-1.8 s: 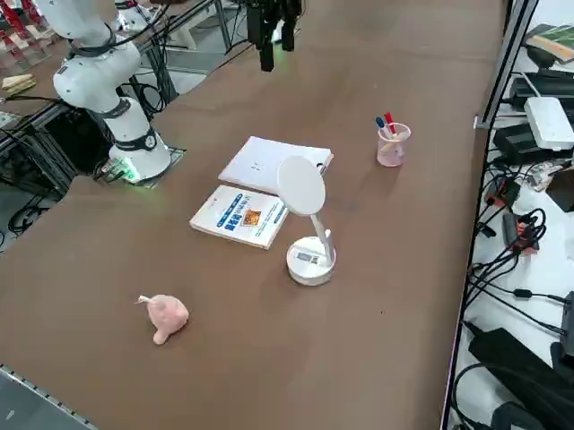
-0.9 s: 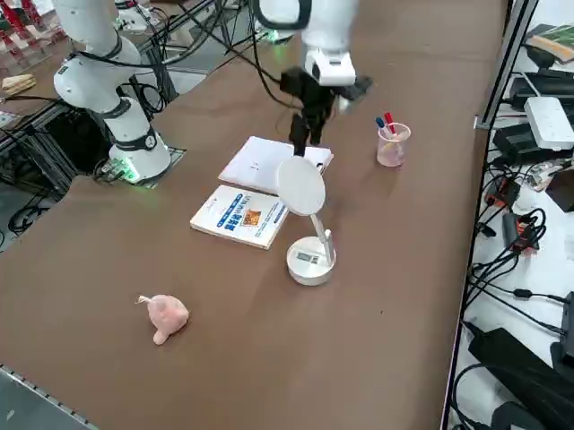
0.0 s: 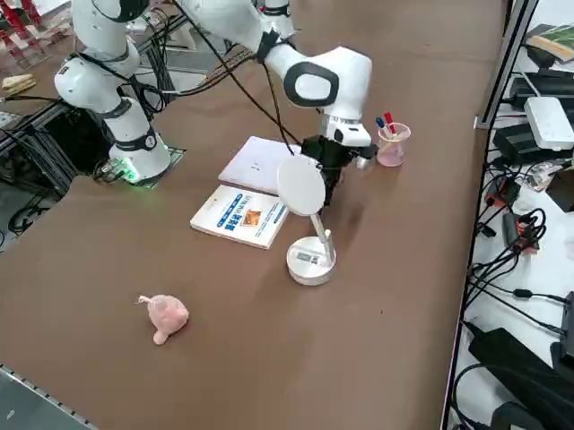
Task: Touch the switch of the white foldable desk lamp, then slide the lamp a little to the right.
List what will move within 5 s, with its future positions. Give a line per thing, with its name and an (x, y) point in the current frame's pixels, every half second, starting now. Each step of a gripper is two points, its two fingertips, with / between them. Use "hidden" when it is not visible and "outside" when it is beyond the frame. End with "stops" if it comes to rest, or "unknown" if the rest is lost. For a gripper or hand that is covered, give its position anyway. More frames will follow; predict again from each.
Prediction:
gripper: (315, 218)/(325, 206) (312, 229)/(323, 217) (310, 236)/(320, 223) (312, 239)/(322, 226) (312, 242)/(322, 228) (312, 243)/(321, 229) (312, 243)/(322, 229) (320, 239)/(328, 225) (333, 215)/(332, 203) (340, 219)/(322, 208) (353, 220)/(320, 212)

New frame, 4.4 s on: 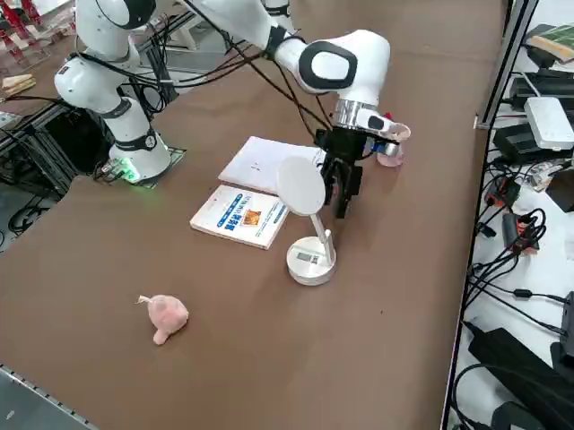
white foldable desk lamp: (307, 220) (307, 220) (307, 220) (307, 220) (307, 220) (307, 220) (306, 219) (304, 217) (297, 218) (274, 224) (251, 231)
gripper: (338, 217)/(324, 205) (350, 220)/(319, 211) (359, 220)/(322, 213) (357, 226)/(320, 219) (353, 235)/(316, 228) (340, 245)/(315, 239) (330, 245)/(319, 242) (328, 244)/(321, 242) (320, 240)/(313, 238) (302, 248)/(296, 244) (269, 272)/(266, 268)

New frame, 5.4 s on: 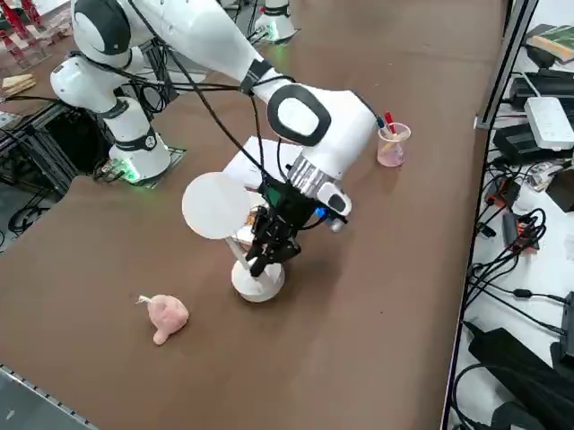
gripper: (251, 272)/(248, 267) (245, 272)/(243, 267) (246, 273)/(244, 268) (252, 277)/(245, 261) (276, 271)/(262, 245) (336, 218)/(312, 201) (341, 134)/(321, 119) (308, 71)/(298, 55) (250, 30)/(261, 14) (219, 4)/outside (247, 21)/(271, 5)

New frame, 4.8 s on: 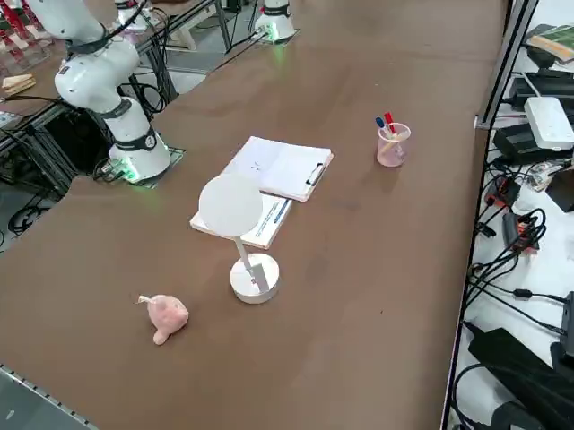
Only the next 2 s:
gripper: (233, 11)/outside (251, 21)/(277, 5) (249, 24)/(276, 7) (244, 40)/(270, 22) (247, 49)/(273, 30)

